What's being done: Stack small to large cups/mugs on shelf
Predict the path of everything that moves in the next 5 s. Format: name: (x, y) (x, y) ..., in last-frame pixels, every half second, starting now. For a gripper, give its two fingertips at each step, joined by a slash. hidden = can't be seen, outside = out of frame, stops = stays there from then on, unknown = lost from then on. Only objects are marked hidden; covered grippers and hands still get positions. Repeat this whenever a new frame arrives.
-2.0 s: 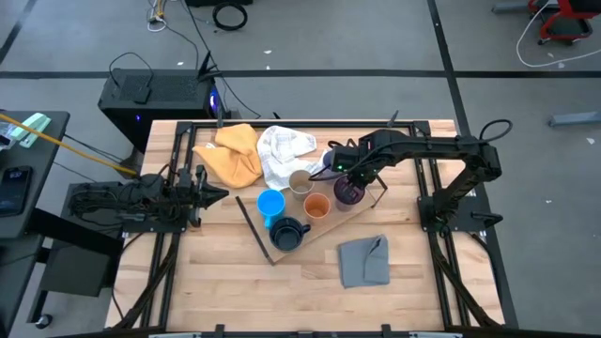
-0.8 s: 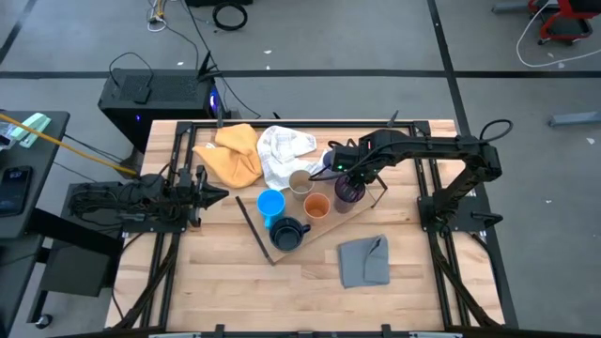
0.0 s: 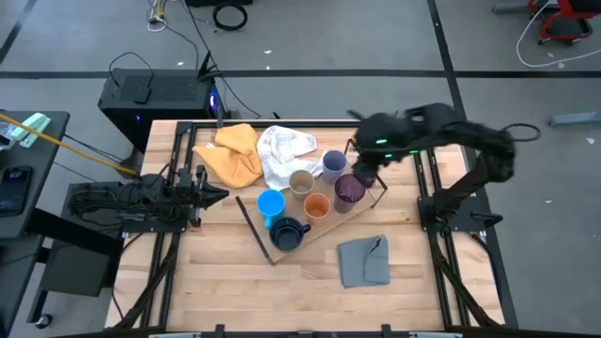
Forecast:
robot's right gripper: (352, 168)/(358, 160) (400, 133)/(406, 128) (398, 133)/(404, 128) (398, 133)/(404, 127) (398, 132)/(405, 127) (398, 128)/(403, 121) (448, 113)/(451, 104) (513, 135)/(502, 123) (479, 166)/(470, 152) (445, 172)/(438, 160) (395, 161)/(395, 149)

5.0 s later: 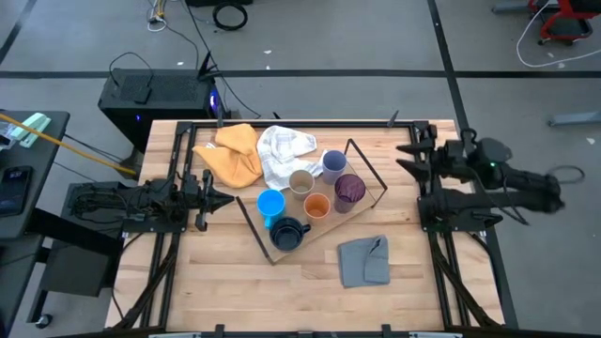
robot's right gripper: (395, 161)/(395, 149) (407, 149)/(403, 137) (407, 160)/(403, 149) (421, 159)/(417, 149) (429, 159)/(426, 149) (437, 157)/(434, 147) (427, 160)/(424, 150) (406, 167)/(404, 158) (391, 179)/(389, 171) (380, 190)/(379, 182) (378, 189)/(378, 187)

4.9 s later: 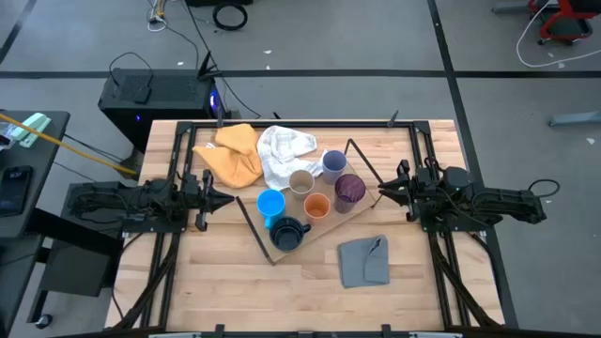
robot's right gripper: (378, 190)/(378, 185) (377, 190)/(377, 190) (378, 187)/(378, 187) (386, 178)/(386, 178) (397, 169)/(397, 169) (391, 174)/(391, 174) (390, 174)/(390, 174) (380, 187)/(380, 187) (376, 196)/(376, 196) stops

